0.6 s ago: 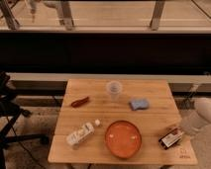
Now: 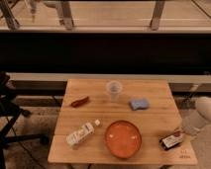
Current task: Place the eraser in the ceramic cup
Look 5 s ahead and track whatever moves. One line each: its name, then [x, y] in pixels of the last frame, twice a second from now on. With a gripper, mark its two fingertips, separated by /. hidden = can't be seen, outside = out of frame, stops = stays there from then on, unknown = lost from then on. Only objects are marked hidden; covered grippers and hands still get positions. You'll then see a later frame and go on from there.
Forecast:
black and white eraser: [173, 140] [170, 136] [166, 131] [163, 127] [159, 122] [156, 117] [152, 113] [149, 108] [146, 104] [142, 100] [140, 98]
robot's right gripper: [180, 139]/[177, 135] [179, 137]/[178, 135] [177, 131]/[176, 130] [171, 113]/[170, 112] [155, 106]/[154, 101] [155, 102]/[154, 100] [151, 103]/[150, 101] [149, 101]/[149, 99] [147, 100]/[147, 98] [145, 99]/[145, 97] [143, 94]/[143, 93]

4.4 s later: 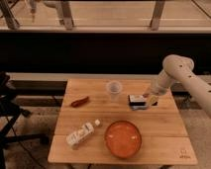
black and white eraser: [143, 100] [140, 98] [138, 96] [135, 94] [133, 92] [130, 90] [128, 88] [125, 86] [122, 83] [120, 81] [117, 79]
robot's right gripper: [146, 99]/[146, 97] [143, 94]/[143, 93] [139, 92]/[139, 91] [133, 90]/[133, 88] [127, 87]/[127, 85] [127, 85]/[127, 84] [125, 84]/[125, 82] [124, 82]/[123, 80] [123, 80]/[123, 78] [121, 78]/[121, 77] [120, 78]/[120, 76]

